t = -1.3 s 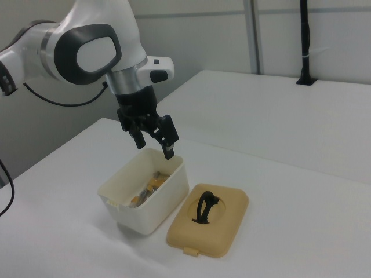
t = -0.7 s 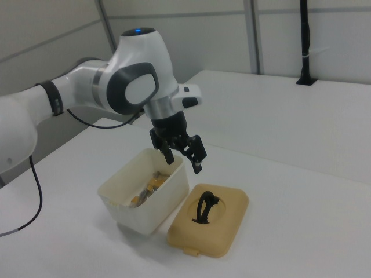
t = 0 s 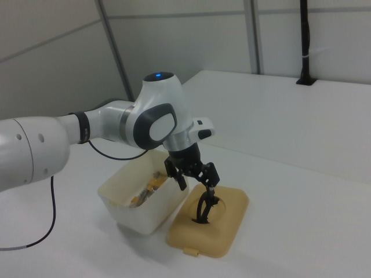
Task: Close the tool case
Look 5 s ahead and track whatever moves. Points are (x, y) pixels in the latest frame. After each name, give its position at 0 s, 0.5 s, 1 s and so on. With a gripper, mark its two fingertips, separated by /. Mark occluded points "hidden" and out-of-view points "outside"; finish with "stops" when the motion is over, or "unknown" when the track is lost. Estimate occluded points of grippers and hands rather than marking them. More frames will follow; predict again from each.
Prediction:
tan lid with black handle: (208, 219) (208, 219) (208, 219) (212, 218) (218, 216) (197, 205) (170, 191) (142, 177) (138, 173) (140, 172) (142, 170)
gripper: (211, 195)/(185, 189) (213, 203)/(188, 199) (212, 203)/(194, 201) (205, 203)/(202, 202) (210, 199)/(207, 199) (204, 183)/(201, 182) (168, 166)/(165, 166) (131, 160)/(128, 159) (127, 158)/(125, 157) (132, 154)/(129, 153) (134, 153)/(132, 152)

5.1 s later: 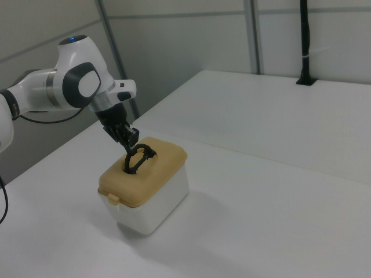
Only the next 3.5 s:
gripper: (134, 153)/(132, 153) (134, 155)/(131, 154) (139, 158)/(126, 155) (145, 151)/(125, 145) (153, 149)/(131, 140) (155, 153)/(132, 141) (157, 159)/(135, 146) (157, 160)/(135, 147)

